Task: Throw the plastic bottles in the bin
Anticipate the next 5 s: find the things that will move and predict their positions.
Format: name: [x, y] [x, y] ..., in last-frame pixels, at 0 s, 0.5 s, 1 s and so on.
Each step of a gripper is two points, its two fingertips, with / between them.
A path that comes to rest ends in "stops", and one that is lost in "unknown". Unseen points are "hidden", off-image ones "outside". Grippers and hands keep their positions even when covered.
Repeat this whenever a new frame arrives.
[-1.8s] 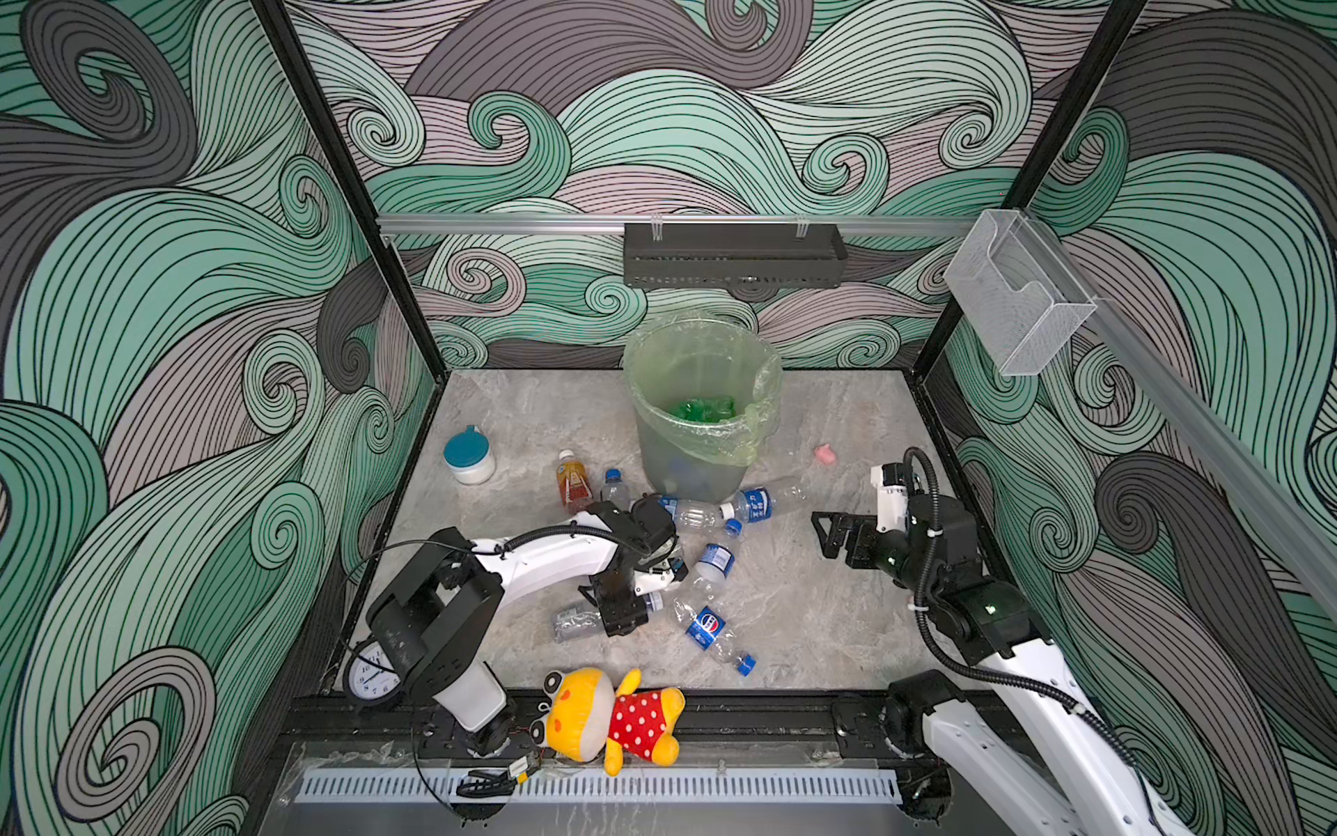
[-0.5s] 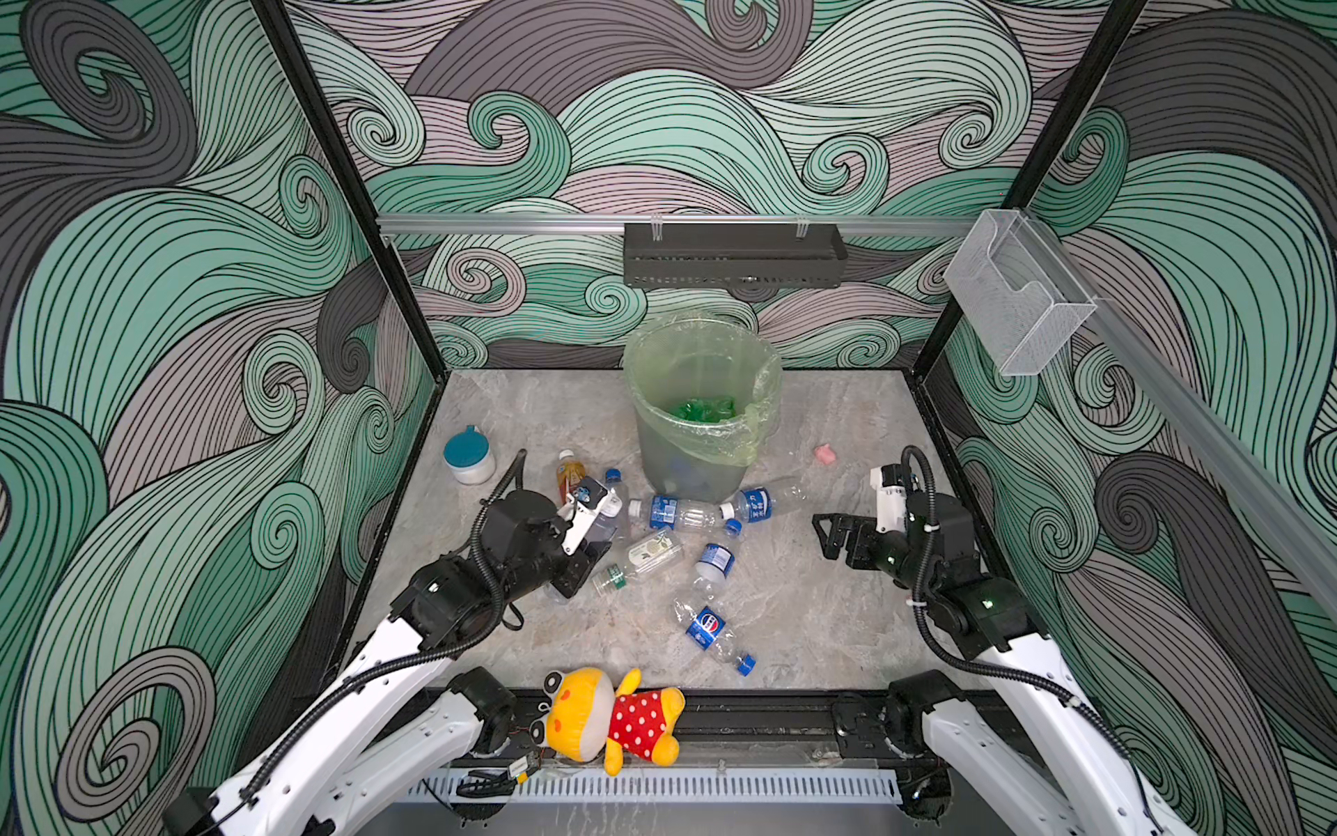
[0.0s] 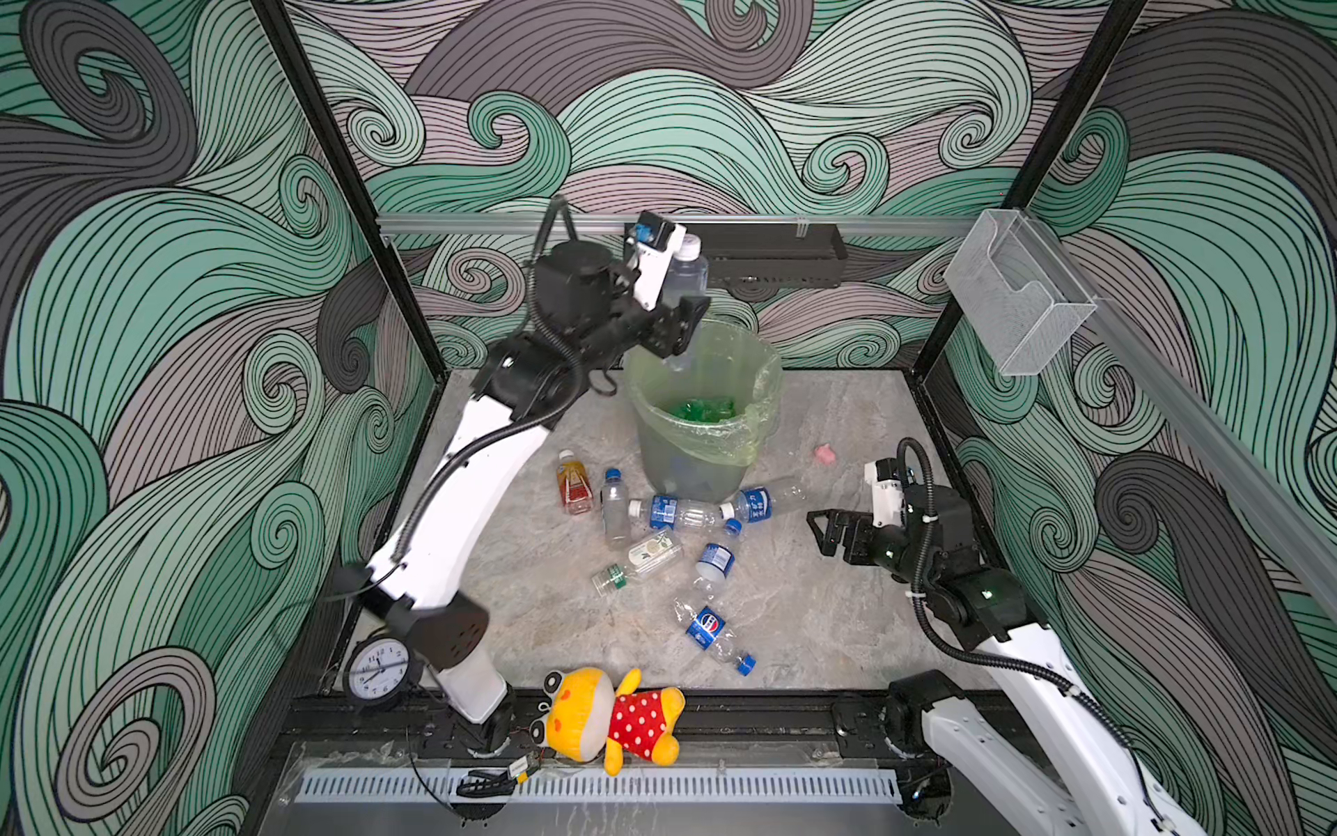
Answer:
clear bottle with white cap: [681, 299] [687, 408] stops
Pepsi bottle: [712, 633] [712, 633] [712, 633] [712, 633] [712, 633] [712, 633] [712, 633] [712, 633] [710, 630] [719, 614] [761, 559]
left gripper: [706, 305]/[666, 305] [677, 408]/[646, 399] [599, 477]/[576, 486] [570, 524]/[548, 526] [568, 531]/[549, 533] [570, 535]/[551, 535] [573, 537]/[554, 535] stops
right gripper: [806, 514]/[821, 552] [802, 525]/[819, 560] [775, 543]/[806, 573] [745, 564]/[783, 593] [722, 579]/[759, 604] [702, 598]/[736, 617] [691, 615]/[720, 628] [690, 634]/[719, 623] [698, 639]/[723, 622] [708, 624]/[736, 611] [747, 566]/[780, 574]

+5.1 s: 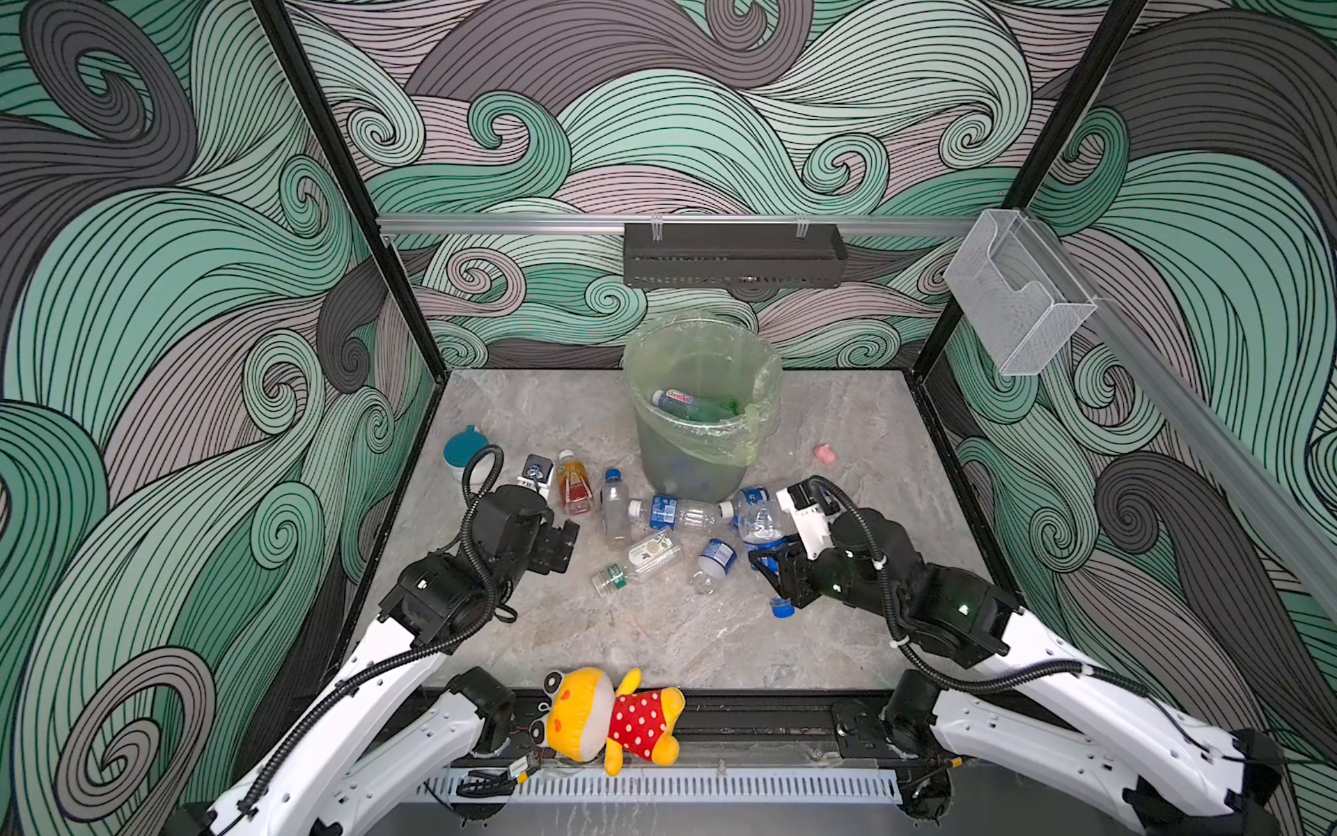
Pepsi bottle: [767, 552] [742, 415] [700, 397] [712, 405] stops
white-label bottle with green neck: [641, 558] [641, 558] [641, 558] [641, 558] [641, 558] [641, 558] [641, 558] [641, 558] [641, 561] [642, 559] [634, 532]
left gripper: [577, 527]/[558, 525] [590, 532]/[569, 526] [604, 548]/[581, 533] [614, 551]/[591, 537] [624, 557]/[603, 539] [638, 560]/[619, 539] [651, 562]/[631, 541] [659, 566]/[636, 543] [658, 570]/[636, 548] [657, 569]/[633, 551] [649, 536]/[623, 523]
right gripper: [752, 558]/[785, 568] [726, 414]/[759, 438] [712, 395]/[742, 435] [746, 481]/[775, 521] [764, 516]/[792, 558] [777, 530]/[803, 573] [784, 534]/[808, 580] stops

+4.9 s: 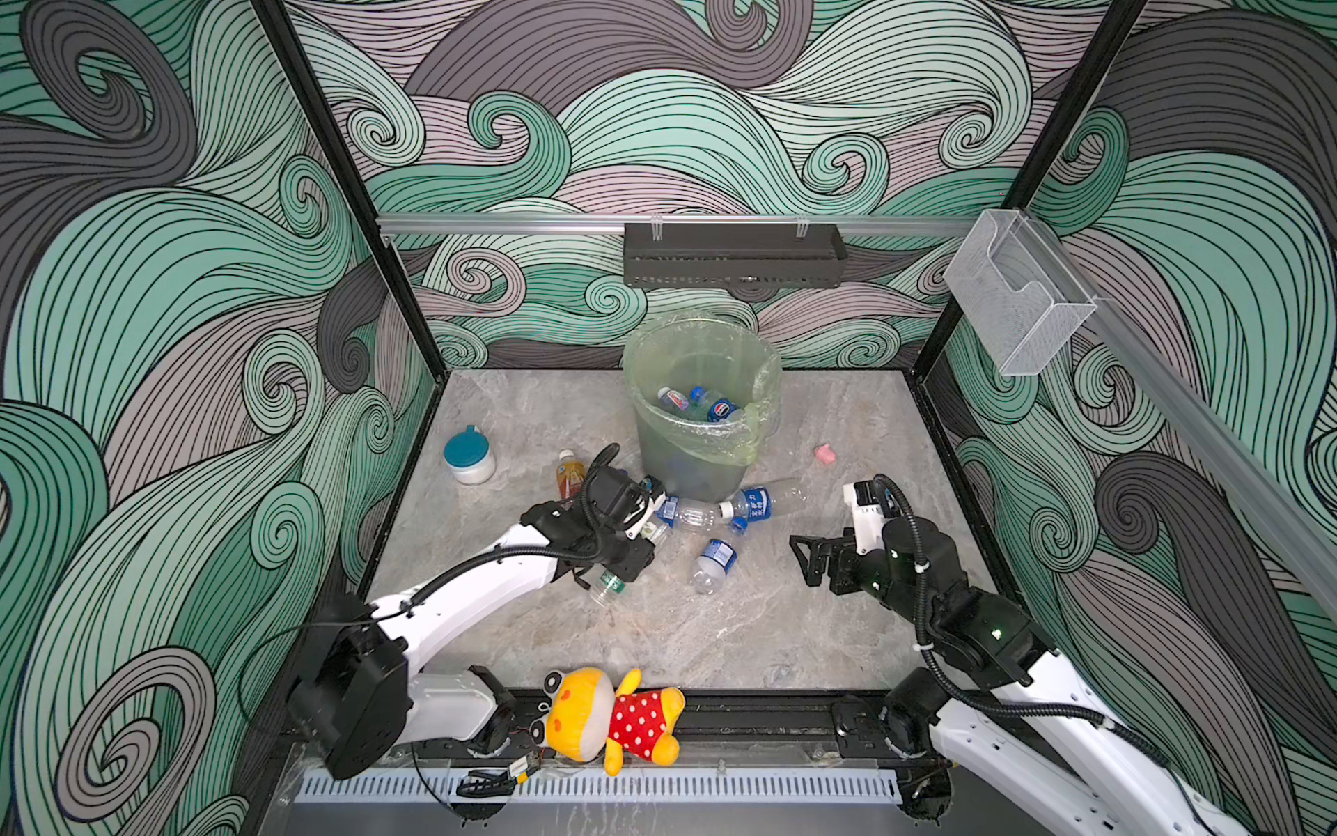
white-label bottle with green neck: [633, 554] [637, 444] [670, 346] [690, 376] [698, 385] stops
blue-label bottle with blue cap: [716, 556] [716, 556] [716, 556] [716, 556] [716, 556] [716, 556] [716, 556] [716, 556] [723, 560] [738, 561] [767, 552]
left gripper: [648, 558]/[623, 543] [654, 448]/[624, 441] [674, 360]/[634, 366] [635, 426]/[600, 433] [604, 483]/[574, 490] [586, 505]/[563, 509] [583, 516]/[560, 518] [579, 522]/[556, 524] stops
right gripper: [790, 539]/[810, 583] [782, 536]/[802, 579] [778, 537]/[797, 577] [774, 540]/[793, 579] [758, 541]/[776, 575] [739, 543]/[752, 573] [716, 538]/[728, 563] [709, 544]/[729, 562] [709, 552]/[735, 560] [721, 557]/[749, 562] [748, 553]/[778, 558]

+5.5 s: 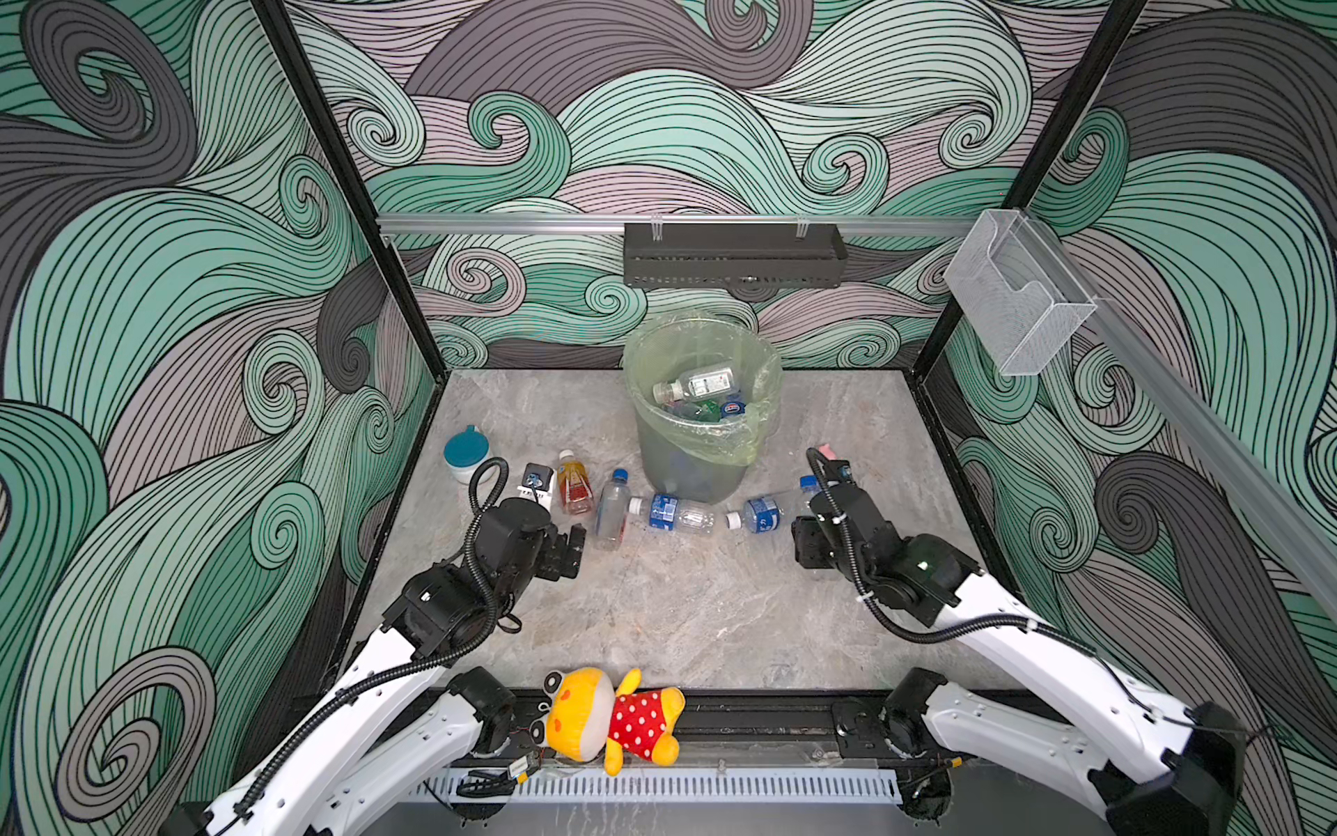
blue-label bottle with blue cap: [817, 531] [765, 451] [712, 378] [683, 399] stops
left gripper: [583, 529]/[562, 529] [587, 524]/[566, 524] [591, 520]/[570, 520] [597, 517]/[576, 517] [592, 504]/[568, 504] [594, 491]/[561, 493] [594, 487]/[558, 488] [590, 491]/[551, 492] [585, 491]/[546, 493] [568, 498]/[534, 499] [565, 494]/[529, 498]
right gripper: [796, 537]/[829, 543] [744, 426]/[771, 450] [689, 326]/[710, 368] [756, 378]/[780, 432] [778, 463]/[803, 514] [796, 511]/[823, 563] [800, 520]/[828, 574] [792, 521]/[821, 575] [783, 519]/[810, 569] [771, 517]/[800, 564] [760, 515]/[791, 559]

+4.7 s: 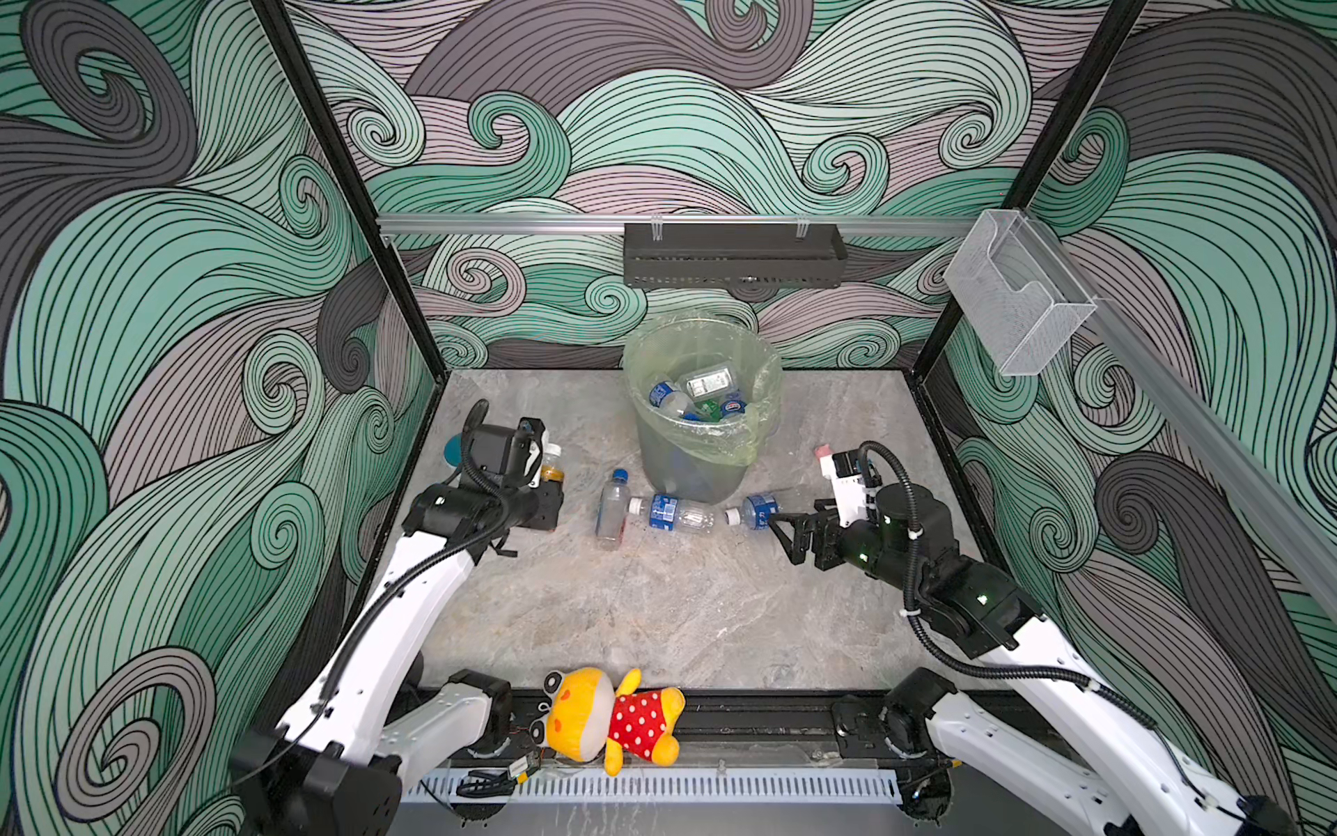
amber bottle with red label: [547, 487] [547, 475] [587, 448] [636, 418] [686, 388] [696, 382] stops
blue-label bottle with white cap: [771, 508] [771, 508] [771, 508] [771, 508] [771, 508] [770, 508] [769, 508] [774, 513] [781, 520] [798, 516] [815, 511]
left gripper: [560, 502]/[529, 502] [569, 489]/[529, 496] [570, 496]/[531, 505] [569, 507]/[535, 517] [568, 518]/[538, 528] [566, 529]/[536, 539] [563, 539]/[533, 550] [563, 541]/[534, 551] [564, 541]/[535, 550] [561, 534]/[534, 543] [558, 527]/[533, 537]
right gripper: [767, 516]/[796, 562] [756, 514]/[787, 557] [761, 507]/[788, 544] [770, 498]/[791, 528] [780, 489]/[793, 513] [774, 488]/[791, 512] [764, 489]/[786, 516] [764, 496]/[791, 517] [767, 504]/[798, 518] [779, 498]/[812, 512] [792, 492]/[825, 505]

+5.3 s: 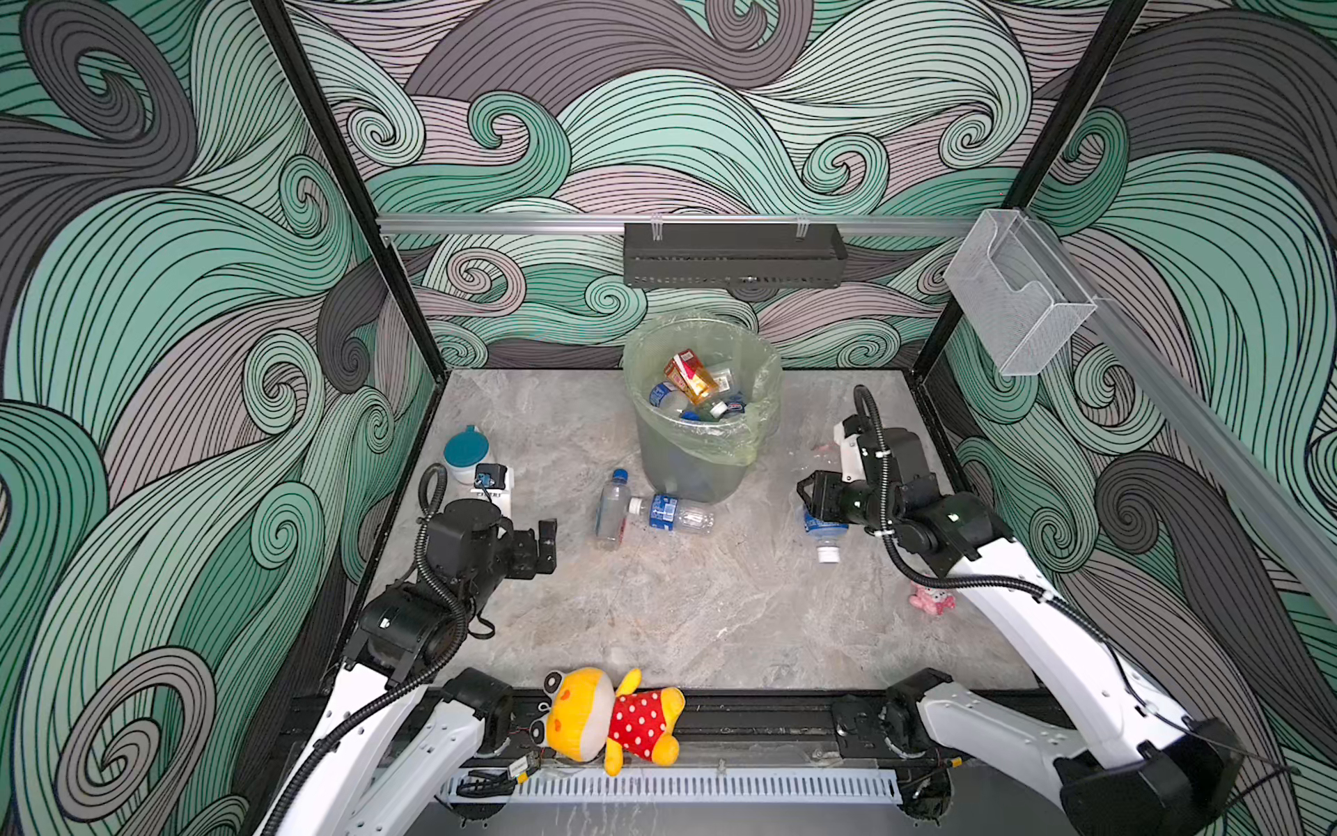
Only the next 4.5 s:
blue-label bottle with white cap: [825, 508] [779, 431] [732, 354] [708, 372] [694, 405] stops
left gripper: [556, 522]/[533, 533] [566, 522]/[541, 530] [577, 521]/[550, 527] [589, 510]/[564, 515] [602, 500]/[579, 503] [614, 500]/[589, 502] [623, 503]/[596, 504] [627, 511]/[598, 510] stops
right gripper: [800, 489]/[833, 502] [763, 402]/[794, 423] [726, 314]/[754, 344] [772, 378]/[795, 422] [824, 464]/[843, 519] [819, 483]/[838, 535] [814, 495]/[833, 545] stops

